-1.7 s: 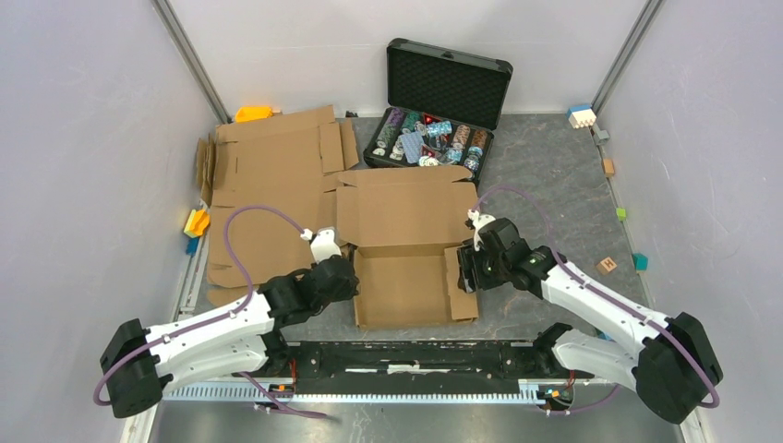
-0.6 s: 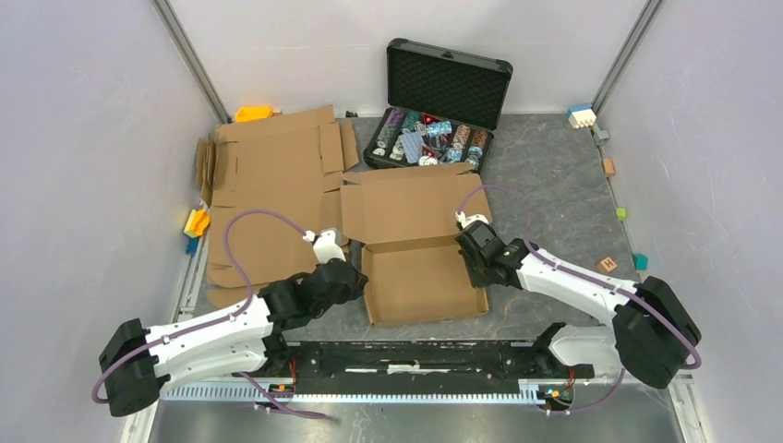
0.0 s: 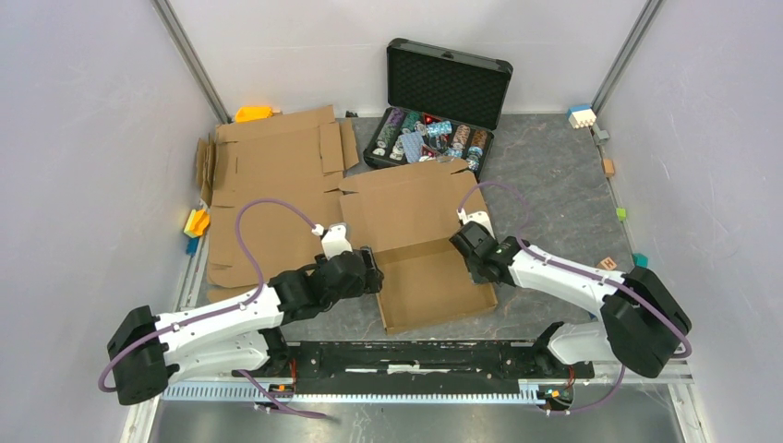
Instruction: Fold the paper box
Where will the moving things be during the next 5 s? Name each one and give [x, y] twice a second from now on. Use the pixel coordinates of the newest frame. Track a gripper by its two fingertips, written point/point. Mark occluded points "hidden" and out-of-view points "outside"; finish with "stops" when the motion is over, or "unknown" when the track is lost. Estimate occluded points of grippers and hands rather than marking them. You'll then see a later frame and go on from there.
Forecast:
robot's left gripper: [351, 278]/[380, 274] [350, 279]/[380, 274] [345, 274]/[375, 269] [334, 263]/[363, 254] [331, 255]/[360, 246] [331, 249]/[359, 239] [338, 233]/[365, 222] [344, 220]/[367, 211] [357, 217]/[358, 217] stops
robot's right gripper: [480, 273]/[492, 270] [479, 270]/[490, 267] [484, 268]/[484, 268] [475, 263]/[493, 257] [486, 264]/[489, 263] [481, 264]/[500, 257] [474, 234]/[507, 227] [464, 189]/[494, 188] [469, 192]/[479, 192] [473, 203]/[479, 203] [473, 203]/[478, 203]

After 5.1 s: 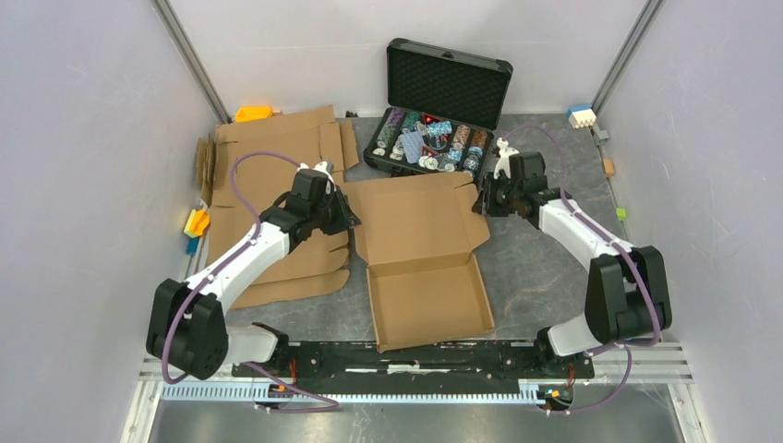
brown cardboard box: [420, 258] [418, 259] [423, 229] [428, 220] [432, 214] [437, 219] [443, 224] [445, 228] [444, 239] stops
robot's left gripper: [358, 222]/[359, 222] [358, 223]/[359, 223] [366, 195]/[366, 195] [372, 193]/[372, 193] [375, 182]/[375, 182] [381, 197]/[381, 197] [388, 205]/[388, 205] [389, 213]/[389, 213] [382, 237]/[398, 240] [356, 231]/[383, 235] [364, 219]/[379, 222]
robot's right gripper: [473, 209]/[479, 209] [476, 214]/[479, 214] [473, 191]/[473, 191] [482, 196]/[482, 196] [486, 180]/[486, 180] [486, 196]/[486, 196] [489, 210]/[493, 210] [495, 217]/[495, 217] [495, 225]/[495, 225] stops

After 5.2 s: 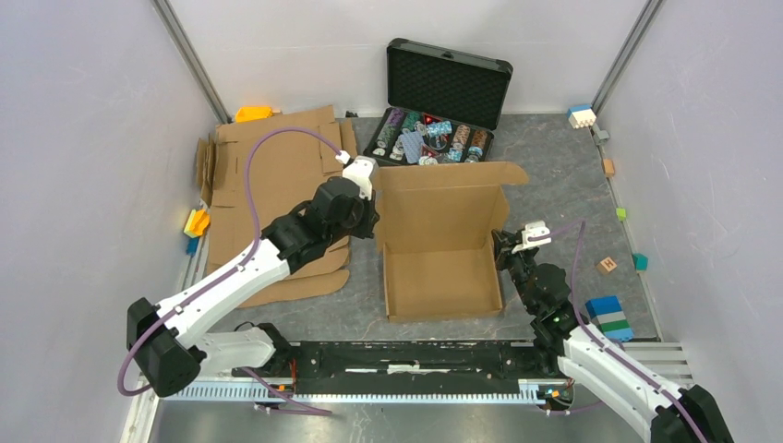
brown cardboard box: [443, 239] [447, 240] [445, 240] [445, 240] [444, 239] [438, 239] [433, 233] [429, 226] [429, 226] [430, 234] [432, 243]
robot's left gripper: [378, 216]/[378, 216] [378, 217]/[378, 217] [379, 217]/[379, 217] [379, 217]/[379, 217] [378, 218]/[378, 218] [379, 217]/[379, 217] [378, 190]/[378, 190] [378, 199]/[378, 199] [379, 203]/[379, 203] [377, 214]/[377, 214] [379, 242]/[388, 244]
robot's right gripper: [491, 230]/[495, 229] [488, 209]/[515, 204] [490, 194]/[517, 188] [500, 190]/[532, 182] [500, 192]/[501, 192] [498, 202]/[498, 202] [490, 180]/[490, 180] [486, 195]/[486, 195] [486, 189]/[486, 189] [487, 205]/[487, 205] [486, 229]/[486, 229]

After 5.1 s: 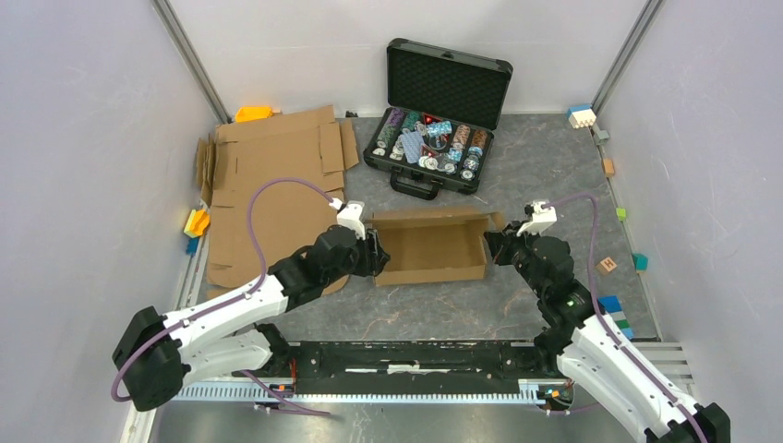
robot's left gripper: [373, 253]/[388, 255] [354, 263]/[373, 267] [383, 238]/[401, 252] [413, 245]/[428, 257] [406, 274]/[419, 282] [402, 263]/[415, 271] [398, 282]/[399, 282] [374, 272]/[387, 277] [366, 269]/[380, 270] [378, 246]/[386, 247] [402, 207]/[414, 210]
robot's right gripper: [485, 232]/[485, 232] [484, 240]/[485, 240] [478, 254]/[490, 253] [495, 248]/[517, 245] [491, 225]/[521, 217] [480, 258]/[481, 257] [481, 255]/[481, 254] [478, 248]/[494, 243] [464, 257]/[475, 254] [464, 281]/[474, 277] [453, 303]/[465, 296]

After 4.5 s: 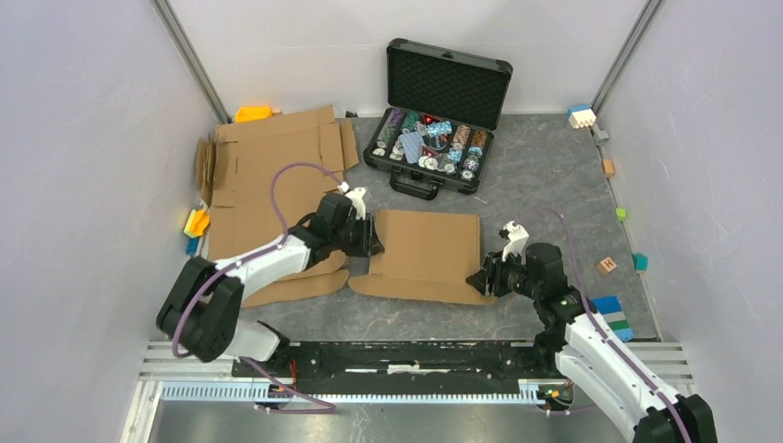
brown cardboard box: [426, 257] [427, 247] [422, 246] [419, 247] [419, 247] [414, 255] [411, 264] [411, 266] [414, 262] [428, 245] [455, 218]
robot's left gripper: [377, 249]/[385, 250] [403, 207]/[414, 210] [359, 208]/[386, 212] [346, 255]/[359, 254] [356, 297]/[356, 297] [365, 297]/[365, 297] [371, 299]/[371, 299] [375, 289]/[375, 289] [374, 291]/[374, 291] [377, 290]/[377, 290] [423, 261]/[423, 261]
robot's right gripper: [465, 280]/[475, 276] [452, 303]/[464, 296] [459, 273]/[480, 260] [458, 240]/[479, 232] [454, 213]/[474, 208] [459, 226]/[467, 225] [469, 261]/[477, 258] [461, 241]/[471, 238] [467, 244]/[470, 244] [472, 239]/[475, 239] [468, 259]/[473, 258]

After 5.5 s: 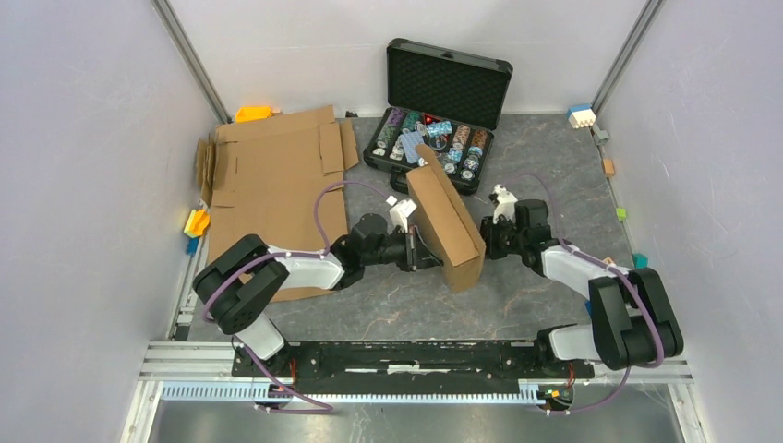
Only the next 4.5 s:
brown cardboard box: [447, 220] [450, 232] [449, 237] [449, 237] [447, 238] [435, 243] [430, 246] [429, 247] [431, 248] [446, 261]
robot's left gripper: [443, 263]/[443, 263] [459, 287]/[459, 287] [456, 315]/[456, 315] [412, 273]/[421, 279] [378, 222]/[401, 224] [385, 187]/[406, 187] [390, 196]/[405, 195] [388, 199]/[403, 198] [388, 204]/[399, 204] [396, 218]/[406, 217]
robot's right gripper: [469, 248]/[472, 247] [456, 264]/[456, 264] [463, 266]/[464, 265] [466, 251]/[473, 247] [464, 243]/[473, 238] [462, 248]/[475, 241] [477, 229]/[509, 217] [456, 224]/[480, 205] [430, 241]/[452, 217] [424, 271]/[446, 242]

